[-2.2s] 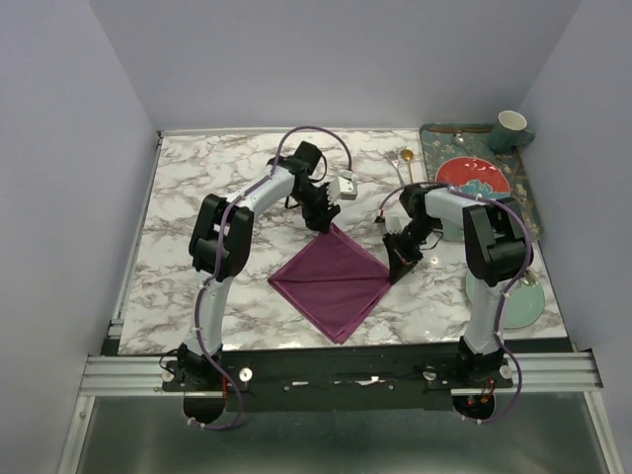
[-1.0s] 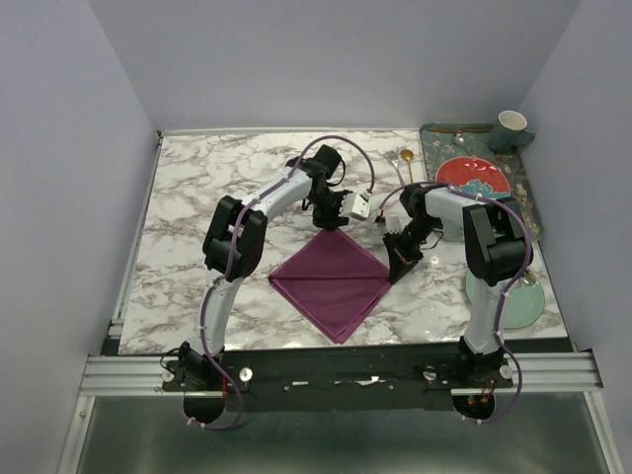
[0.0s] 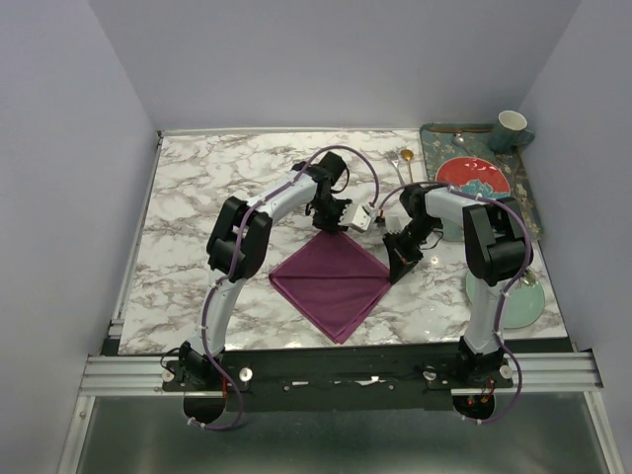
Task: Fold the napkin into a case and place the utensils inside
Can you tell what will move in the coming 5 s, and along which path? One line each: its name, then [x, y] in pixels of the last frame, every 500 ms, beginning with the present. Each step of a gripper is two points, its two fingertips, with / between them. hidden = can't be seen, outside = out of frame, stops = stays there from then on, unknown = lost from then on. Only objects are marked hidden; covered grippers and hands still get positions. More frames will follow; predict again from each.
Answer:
purple cloth napkin: [332, 282] [336, 286] [340, 290] [338, 287] [338, 285] [338, 283] [340, 246] [339, 218] [335, 218] [332, 193] [327, 208]
robot's left gripper: [335, 227]/[332, 234] [331, 233]/[331, 233] [321, 250]/[320, 253] [303, 211]/[311, 221] [313, 231]/[320, 235] [313, 234]/[313, 234] [312, 208]/[312, 208] [305, 161]/[305, 161] [303, 246]/[303, 246] [303, 168]/[303, 168] [298, 119]/[298, 119]
robot's right gripper: [393, 282]/[393, 282] [394, 280]/[394, 280] [395, 266]/[395, 266] [390, 262]/[390, 262] [391, 261]/[391, 261] [390, 260]/[390, 260] [393, 231]/[393, 231] [396, 163]/[396, 163] [389, 220]/[389, 220] [387, 163]/[387, 163] [390, 108]/[390, 108]

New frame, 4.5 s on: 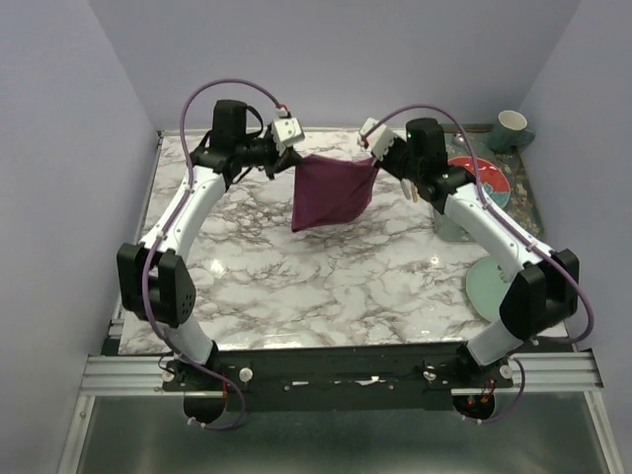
purple cloth napkin: [332, 192] [327, 209] [321, 226] [320, 242] [325, 254] stops
robot's left gripper: [302, 161]/[302, 161] [298, 123]/[298, 123] [294, 257]/[294, 257] [294, 287]/[294, 287] [275, 236]/[286, 254] [272, 225]/[282, 220] [268, 230]/[276, 223] [268, 230]/[276, 224] [267, 231]/[276, 223] [265, 234]/[275, 227] [257, 236]/[270, 227]
robot's right gripper: [388, 154]/[388, 154] [390, 113]/[390, 113] [375, 239]/[375, 239] [374, 261]/[374, 261] [380, 271]/[378, 243] [339, 259]/[345, 244] [324, 291]/[326, 273] [315, 296]/[316, 276] [311, 297]/[310, 285] [313, 291]/[313, 291] [315, 289]/[315, 289]

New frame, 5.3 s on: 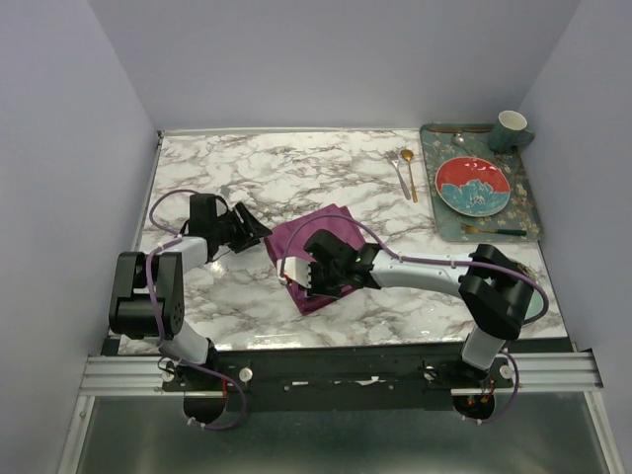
robot's left gripper: [259, 239]/[270, 231] [267, 242]/[275, 235] [271, 237]/[271, 237] [259, 241]/[266, 236] [257, 221]/[268, 225] [310, 285]/[311, 299] [312, 291]/[313, 308] [312, 292]/[312, 305] [311, 291]/[312, 304] [297, 245]/[303, 257] [307, 273]/[308, 283]
robot's right gripper: [315, 291]/[315, 291] [319, 296]/[319, 296] [322, 299]/[322, 299] [322, 298]/[322, 298] [339, 283]/[342, 267] [382, 267]/[390, 262] [377, 263]/[385, 261] [380, 261]/[380, 261] [383, 274]/[383, 274] [383, 264]/[383, 264] [382, 236]/[391, 233]

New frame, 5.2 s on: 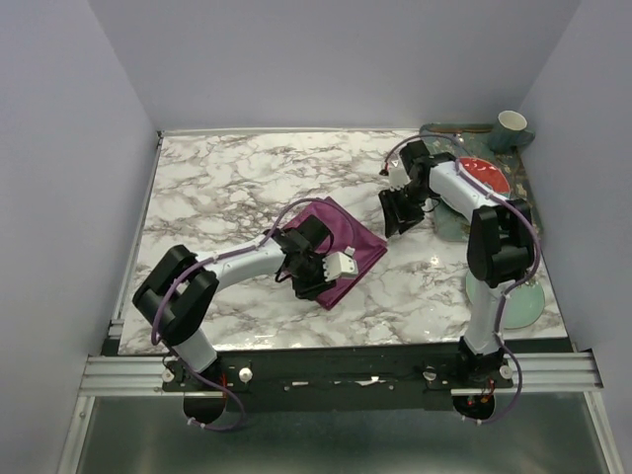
purple cloth napkin: [327, 252] [327, 252] [327, 258] [331, 274] [332, 277] [332, 277] [331, 277] [330, 275] [329, 277] [328, 280] [328, 282]
robot's left gripper: [313, 290]/[314, 299] [310, 258]/[314, 267] [303, 263]/[307, 271] [317, 293]/[323, 300] [315, 294]/[321, 299] [316, 294]/[321, 300] [316, 294]/[322, 300] [306, 268]/[317, 274] [269, 231]/[282, 232] [263, 219]/[274, 222] [286, 210]/[292, 220]
robot's right gripper: [387, 236]/[400, 233] [383, 257]/[397, 258] [378, 255]/[393, 259] [378, 247]/[392, 251] [381, 240]/[392, 243] [377, 243]/[383, 246] [379, 244]/[379, 244] [365, 248]/[365, 248] [355, 270]/[355, 270] [362, 272]/[362, 272] [367, 285]/[367, 285]

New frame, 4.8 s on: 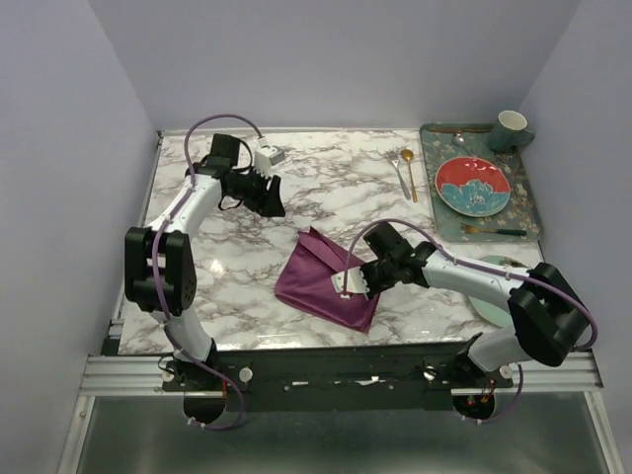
robot's left gripper: [276, 207]/[285, 214] [294, 217]/[295, 228] [308, 222]/[306, 236] [312, 236]/[312, 238] [304, 246]/[304, 246] [295, 266]/[295, 266] [294, 271]/[294, 271] [295, 271]/[295, 271] [290, 269]/[290, 269] [287, 265]/[287, 267] [289, 274]/[289, 274]
robot's right gripper: [365, 282]/[365, 282] [366, 285]/[366, 285] [367, 285]/[367, 285] [368, 285]/[368, 285] [369, 284]/[369, 284] [376, 296]/[372, 287] [380, 272]/[382, 265] [367, 279]/[369, 277] [364, 266]/[367, 265] [370, 257]/[373, 256] [359, 249]/[363, 247]

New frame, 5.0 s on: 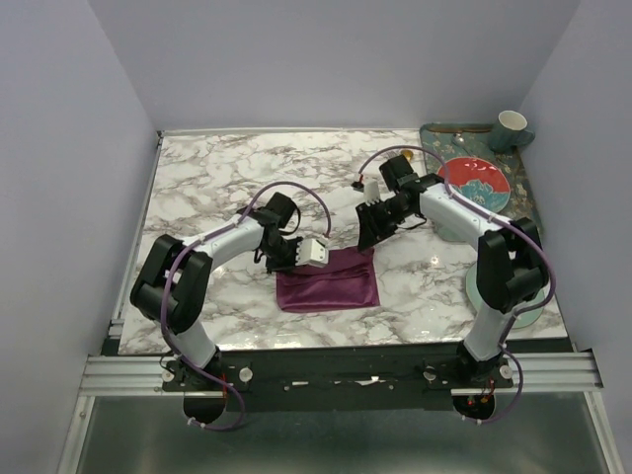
robot's right gripper: [359, 249]/[363, 247] [357, 264]/[362, 262] [368, 243]/[376, 240] [368, 252]/[371, 252] [370, 263]/[370, 263] [371, 265]/[375, 265] [368, 253]/[373, 252] [369, 259]/[369, 259] [370, 254]/[370, 254] [372, 266]/[372, 266] [370, 272]/[370, 272]

